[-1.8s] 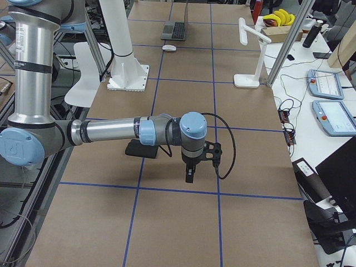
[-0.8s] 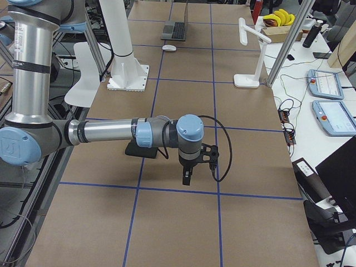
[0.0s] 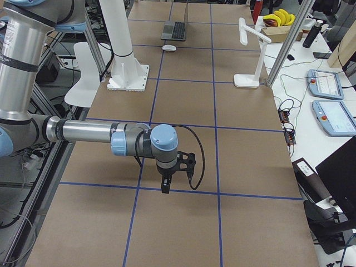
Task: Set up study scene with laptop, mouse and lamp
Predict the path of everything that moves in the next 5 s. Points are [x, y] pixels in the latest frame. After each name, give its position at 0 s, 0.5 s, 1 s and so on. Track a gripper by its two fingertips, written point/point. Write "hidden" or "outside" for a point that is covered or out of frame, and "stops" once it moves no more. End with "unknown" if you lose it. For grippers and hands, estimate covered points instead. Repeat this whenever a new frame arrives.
grey laptop: [175, 28] [175, 28] [175, 28] [175, 28] [176, 29] [177, 29] [178, 29] [182, 31] [189, 35] [196, 43] [203, 51]
robot's left gripper: outside [189, 1]/[198, 2] [185, 4]/[195, 7] [183, 9]/[192, 11] [182, 11]/[191, 14] [185, 14]/[187, 15] [188, 16]/[188, 16] [194, 17]/[195, 17] [203, 15]/[203, 15] [210, 18]/[211, 18] [218, 26]/[219, 26]
robot's right gripper: [169, 170]/[167, 190] [161, 171]/[158, 190] [160, 171]/[156, 191] [159, 170]/[155, 189] [159, 169]/[155, 188] [159, 168]/[156, 187] [158, 168]/[155, 187] [157, 169]/[153, 188] [156, 170]/[152, 189] stops

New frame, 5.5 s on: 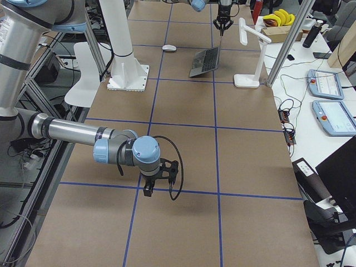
grey laptop: [207, 60] [210, 65] [210, 68] stops
robot's left gripper: [222, 37]/[223, 37] [224, 47]/[224, 47] [225, 53]/[226, 53] [223, 56]/[224, 56] [224, 55]/[227, 54] [219, 46]/[229, 46] [208, 31]/[219, 33] [201, 18]/[206, 23] [202, 6]/[204, 12] outside/[199, 4] outside/[196, 0]
robot's right gripper: [156, 172]/[151, 192] [155, 173]/[150, 193] [154, 173]/[149, 193] [154, 173]/[149, 193] [154, 174]/[149, 193] [153, 174]/[148, 193] [153, 173]/[147, 192] [155, 172]/[150, 191] [160, 173]/[155, 192] [171, 173]/[167, 192] [166, 167]/[162, 186]

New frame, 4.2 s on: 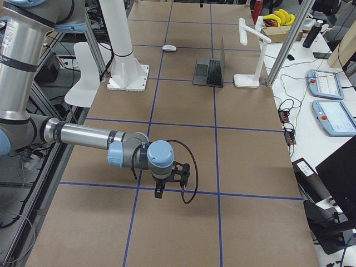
robot's left gripper: [201, 2]/[202, 8] outside/[198, 2] outside outside stops
robot's right gripper: [165, 173]/[160, 193] [170, 172]/[166, 191] [162, 164]/[157, 183] [152, 162]/[147, 181] [149, 155]/[146, 173] [145, 150]/[144, 167] [145, 146]/[145, 162] [149, 144]/[147, 160] [150, 146]/[149, 162] [153, 143]/[151, 159] [152, 142]/[150, 157]

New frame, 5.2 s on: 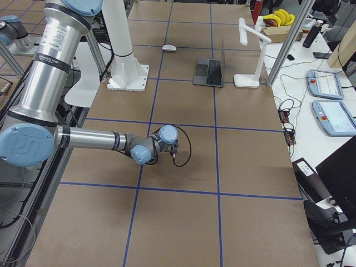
black mouse pad: [142, 149] [142, 149] [142, 148] [142, 147] [142, 144] [143, 138] [144, 131] [158, 120] [174, 108] [187, 98] [190, 94]
robot's right gripper: [151, 143]/[148, 157] [148, 143]/[145, 158] [145, 142]/[142, 157] [144, 143]/[141, 157] [143, 149]/[142, 152] [143, 147]/[143, 147] [147, 131]/[147, 131] [158, 119]/[158, 120] [172, 106]/[172, 107] [188, 89]/[188, 90] [190, 84]/[190, 84]

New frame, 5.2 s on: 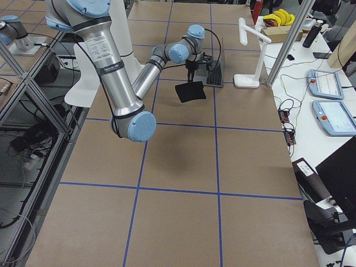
black mouse pad: [191, 92] [193, 95] [195, 98] [197, 101] stops
robot's left gripper: outside outside outside outside outside outside outside [196, 4]/[196, 9] [187, 22]/[187, 28] [179, 33]/[178, 40] [176, 41]/[174, 47]
robot's right gripper: [190, 85]/[190, 85] [191, 82]/[191, 82] [194, 80]/[194, 80] [196, 75]/[196, 81] [196, 73]/[196, 83] [196, 84]/[196, 94] [192, 98]/[193, 108] [188, 113]/[190, 123] [183, 125]/[187, 137] [181, 130]/[186, 142] [181, 131]/[186, 143]

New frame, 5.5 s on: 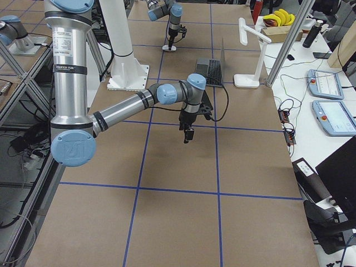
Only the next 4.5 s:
white computer mouse: [169, 48] [169, 48] [169, 48] [172, 48] [175, 49] [179, 49] [185, 59] [191, 69] [193, 79] [192, 88]
robot's left gripper: [173, 44]/[171, 51] [171, 45]/[169, 51] [171, 47]/[169, 51] [170, 47]/[168, 51] [173, 47]/[172, 51] [179, 47]/[179, 51] [186, 55]/[186, 59] [192, 68]/[194, 73] [195, 80]/[197, 85] [193, 86]/[195, 91]
robot's right gripper: [181, 131]/[186, 143] [181, 131]/[186, 143] [181, 131]/[186, 143] [182, 131]/[187, 143] [182, 133]/[187, 145] [183, 140]/[188, 153] [181, 144]/[186, 158] stops

